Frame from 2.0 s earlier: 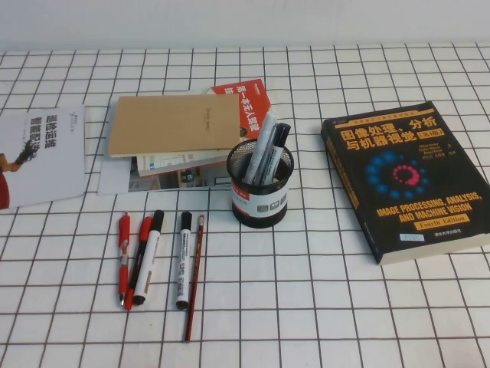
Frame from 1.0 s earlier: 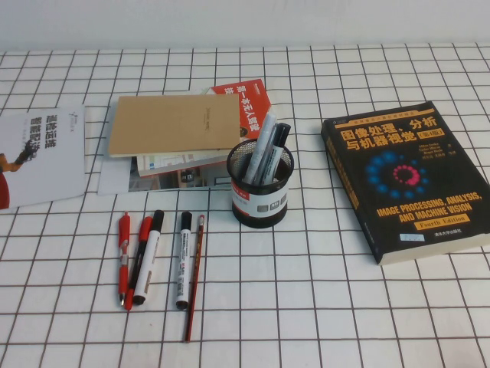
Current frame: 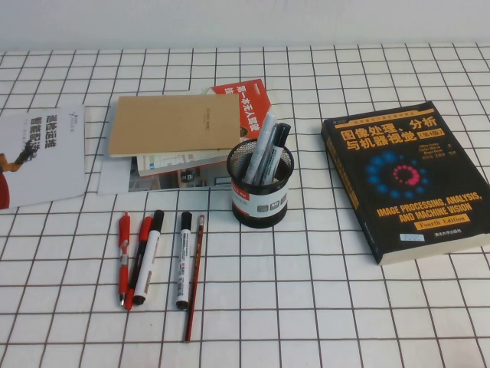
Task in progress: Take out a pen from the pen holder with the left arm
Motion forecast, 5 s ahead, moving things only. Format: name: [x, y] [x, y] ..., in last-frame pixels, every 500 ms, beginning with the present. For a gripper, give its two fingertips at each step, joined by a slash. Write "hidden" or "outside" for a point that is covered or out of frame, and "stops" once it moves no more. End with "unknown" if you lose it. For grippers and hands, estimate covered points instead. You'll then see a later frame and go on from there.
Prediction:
white pen: [256, 156] [256, 156] [256, 156] [256, 156] [256, 156] [256, 156] [256, 157] [256, 157] [242, 157] [206, 154] [170, 151]
black robot gripper: outside outside outside outside [124, 160]/[130, 125] [223, 130]/[217, 102] [266, 131]/[244, 106] [270, 130]/[260, 115] [259, 127]/[257, 117] [224, 121]/[225, 110] [189, 114]/[193, 103]

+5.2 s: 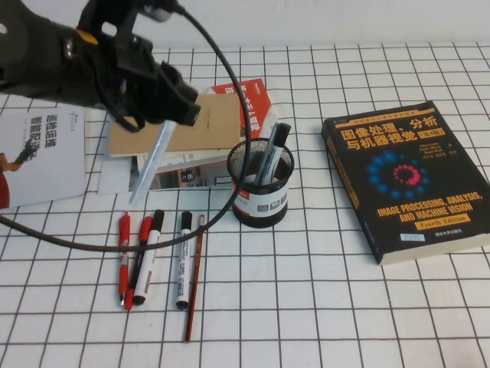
white pen: [156, 150] [130, 251] [156, 258] [165, 261] stops
black robot gripper: [175, 112]/[180, 100] [145, 206]/[158, 206] [155, 216]/[170, 215] [158, 214]/[176, 212] [122, 190]/[134, 169] [68, 264]/[69, 240] outside outside outside outside outside

